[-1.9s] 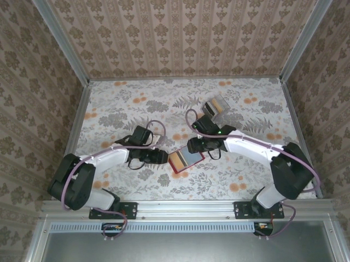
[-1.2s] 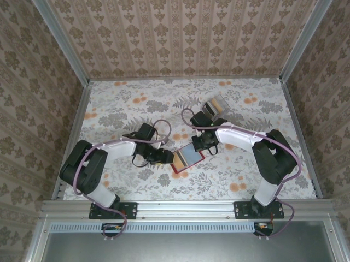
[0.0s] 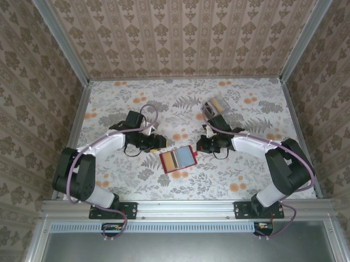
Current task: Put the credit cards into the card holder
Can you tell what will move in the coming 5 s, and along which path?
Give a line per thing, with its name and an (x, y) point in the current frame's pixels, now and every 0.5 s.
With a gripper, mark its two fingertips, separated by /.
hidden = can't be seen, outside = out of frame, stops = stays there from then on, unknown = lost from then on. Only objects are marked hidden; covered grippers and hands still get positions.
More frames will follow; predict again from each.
red card holder: (178, 159) (175, 159) (171, 160) (173, 157) (178, 152) (179, 149) (175, 148) stops
robot's left gripper: (160, 149)/(167, 147) (160, 167)/(168, 164) (151, 166)/(161, 163) (158, 160)/(165, 158) (167, 150)/(173, 148) (179, 146)/(186, 145) (185, 142)/(191, 140) (156, 122)/(162, 118) (164, 144)/(168, 142) (174, 146)/(179, 145) (173, 146)/(177, 144)
robot's right gripper: (197, 149)/(197, 149) (201, 156)/(201, 156) (199, 156)/(199, 156) (196, 154)/(196, 154) (192, 153)/(192, 153) (190, 152)/(190, 152) (194, 151)/(195, 151) (195, 148)/(195, 149) (195, 148)/(195, 148) (193, 144)/(193, 144) (186, 141)/(186, 141)

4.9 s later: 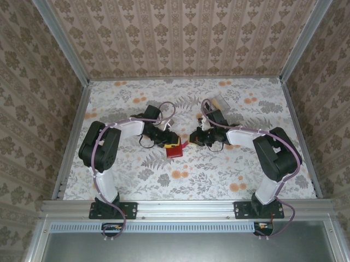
robot's left gripper: (174, 146)/(179, 144) (168, 145)/(172, 143) (167, 148)/(171, 147) stops
robot's right gripper: (188, 141)/(189, 141) (180, 141)/(180, 141) (180, 142)/(180, 142) (177, 141)/(177, 141) (176, 144)/(177, 144) stops

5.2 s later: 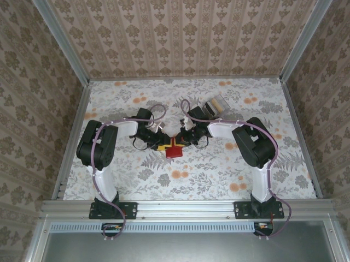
robot's left gripper: (168, 149)/(171, 146) (168, 149)/(171, 146) (165, 146)/(169, 144) (148, 125)/(157, 122) (113, 112)/(133, 108) (105, 121)/(125, 122) (105, 126)/(124, 125) stops
robot's right gripper: (175, 145)/(175, 145) (175, 146)/(175, 146) (175, 145)/(176, 145) (176, 133)/(181, 133) (222, 98)/(243, 97) (231, 122)/(252, 120) (236, 112)/(256, 112) (235, 125)/(254, 125) (237, 121)/(256, 123) stops

